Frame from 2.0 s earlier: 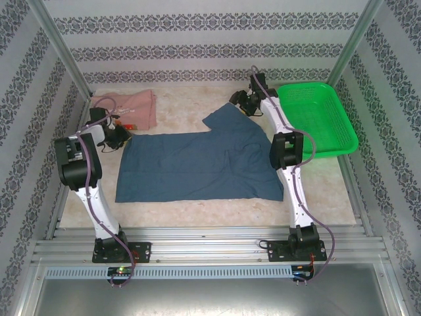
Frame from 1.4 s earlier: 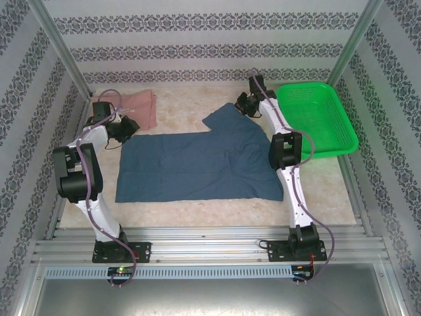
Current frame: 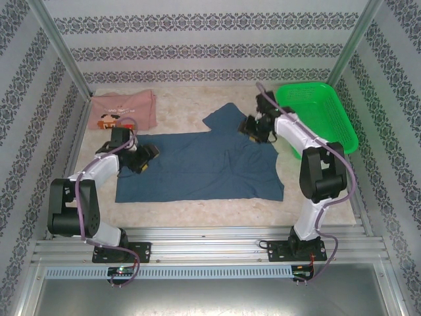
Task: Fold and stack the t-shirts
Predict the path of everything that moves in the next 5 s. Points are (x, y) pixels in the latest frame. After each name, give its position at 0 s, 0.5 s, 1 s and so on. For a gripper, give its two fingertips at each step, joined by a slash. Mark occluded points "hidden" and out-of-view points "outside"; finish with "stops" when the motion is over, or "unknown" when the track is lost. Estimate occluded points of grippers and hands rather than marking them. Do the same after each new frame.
blue t-shirt: (203, 163) (202, 169) (201, 176) (201, 179) (201, 179) (201, 179) (201, 179) (201, 179) (201, 179) (200, 177) (198, 174)
robot's left gripper: (148, 163)/(157, 154) (142, 183)/(151, 173) (136, 193)/(146, 181) (127, 149)/(142, 137) (121, 154)/(135, 142) (114, 157)/(128, 145) (115, 161)/(128, 149) (114, 150)/(124, 141) (117, 149)/(121, 146) (125, 145)/(125, 145) (116, 136)/(116, 136)
robot's right gripper: (241, 131)/(250, 137) (243, 168)/(252, 173) (242, 182)/(253, 187) (238, 117)/(251, 120) (232, 119)/(243, 119) (229, 116)/(239, 117) (231, 118)/(232, 118) (231, 119)/(232, 119) (230, 120)/(231, 120) (231, 116)/(231, 116) (237, 100)/(238, 100)

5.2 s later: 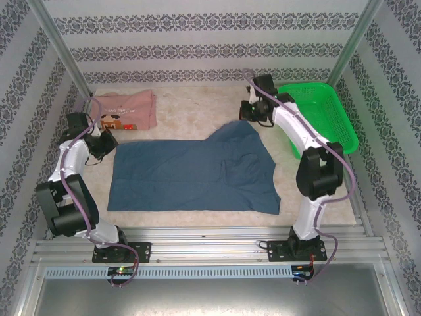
blue t-shirt: (198, 173) (196, 179) (196, 184) stops
robot's left gripper: (116, 144)/(116, 144) (118, 159)/(118, 159) (111, 166)/(111, 166) (109, 166)/(110, 166) (107, 165)/(107, 165) (101, 164)/(111, 154) (138, 158)/(151, 152) (142, 157)/(161, 151) (131, 155)/(153, 149) (126, 157)/(149, 151) (127, 166)/(150, 160)
robot's right gripper: (243, 115)/(243, 115) (256, 147)/(256, 147) (256, 164)/(256, 164) (254, 173)/(254, 173) (253, 184)/(253, 184) (249, 194)/(254, 196) (248, 179)/(259, 184) (226, 168)/(236, 170) (225, 173)/(230, 173) (221, 177)/(221, 177) (200, 196)/(206, 195)

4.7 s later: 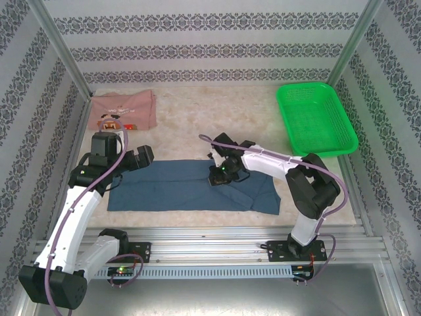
blue t-shirt: (196, 185) (196, 186) (196, 186) (192, 180) (181, 165) (182, 166) (182, 166) (192, 158) (207, 145) stops
robot's left gripper: (126, 159)/(149, 153) (128, 169)/(151, 164) (139, 169)/(160, 163) (138, 182)/(156, 173) (141, 189)/(156, 177) (159, 193)/(172, 177) (150, 173)/(166, 163) (146, 182)/(163, 172) (156, 197)/(171, 187) (168, 205)/(182, 195) (170, 206)/(183, 197)
robot's right gripper: (213, 184)/(215, 184) (198, 199)/(204, 199) (246, 185)/(257, 189) (246, 182)/(257, 187) (221, 133)/(231, 139) (220, 103)/(231, 110) (192, 144)/(205, 150) (207, 139)/(218, 145) (217, 109)/(229, 116) (215, 151)/(228, 159) (221, 196)/(233, 204)

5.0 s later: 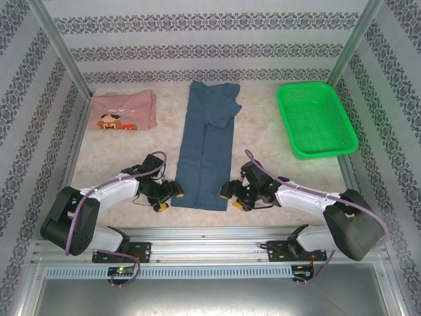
blue t-shirt: (207, 145) (208, 144) (209, 143) (209, 148) (209, 150) (209, 152) (209, 151) (209, 144) (209, 132) stops
robot's left gripper: (170, 206)/(183, 197) (171, 206)/(180, 199) (196, 194)/(198, 192) (186, 201)/(187, 200) (181, 207)/(182, 206) (175, 211)/(183, 206) (179, 213)/(179, 213) (182, 187)/(182, 187) (182, 148)/(182, 147) (185, 136)/(185, 136) (187, 132)/(189, 130)
robot's right gripper: (221, 196)/(233, 204) (219, 200)/(229, 206) (214, 201)/(214, 201) (221, 205)/(221, 205) (226, 210)/(226, 210) (226, 211)/(226, 211) (226, 211)/(227, 212) (226, 190)/(227, 190) (226, 152)/(226, 152) (230, 143)/(230, 143) (230, 139)/(231, 141)

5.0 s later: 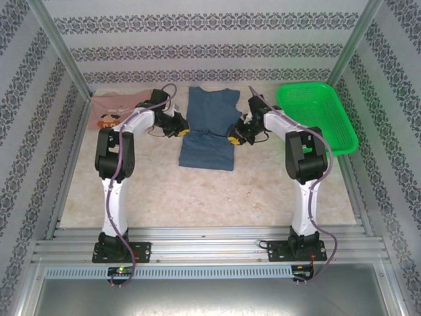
blue t-shirt: (210, 129) (210, 129) (210, 129) (210, 128) (211, 133) (209, 151) (209, 153) (210, 142) (210, 137) (210, 133) (210, 132)
robot's left gripper: (187, 132)/(189, 130) (176, 107)/(183, 99) (175, 167)/(184, 158) (181, 166)/(188, 158) (187, 161)/(187, 161) (178, 199)/(178, 199) (178, 176)/(178, 176) (183, 141)/(183, 141) (184, 128)/(185, 127) (183, 108)/(187, 95) (157, 83)/(164, 70)
robot's right gripper: (230, 139)/(231, 141) (243, 97)/(247, 104) (226, 168)/(233, 174) (223, 160)/(229, 166) (228, 162)/(229, 162) (226, 199)/(227, 199) (226, 174)/(227, 175) (228, 143)/(229, 144) (229, 128)/(230, 130) (235, 101)/(241, 109) (252, 89)/(257, 97)

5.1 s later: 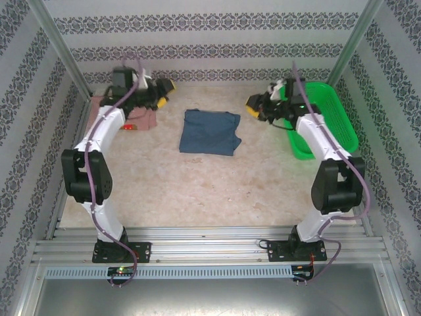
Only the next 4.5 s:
blue t-shirt: (210, 132) (210, 131) (209, 130) (209, 129) (209, 129) (210, 129) (185, 118) (151, 107) (139, 104) (130, 101)
robot's left gripper: (168, 98)/(175, 88) (192, 125)/(195, 121) (187, 116)/(190, 110) (173, 112)/(186, 103) (183, 130)/(198, 126) (191, 130)/(194, 130) (169, 110)/(170, 110) (141, 94)/(143, 95) (129, 94)/(130, 94) (114, 94)/(115, 94)
robot's right gripper: (244, 104)/(247, 109) (222, 123)/(222, 123) (228, 115)/(228, 117) (230, 92)/(236, 100) (233, 122)/(240, 130) (239, 128)/(245, 135) (237, 128)/(247, 140) (233, 128)/(244, 137) (233, 134)/(245, 143) (227, 137)/(240, 146)

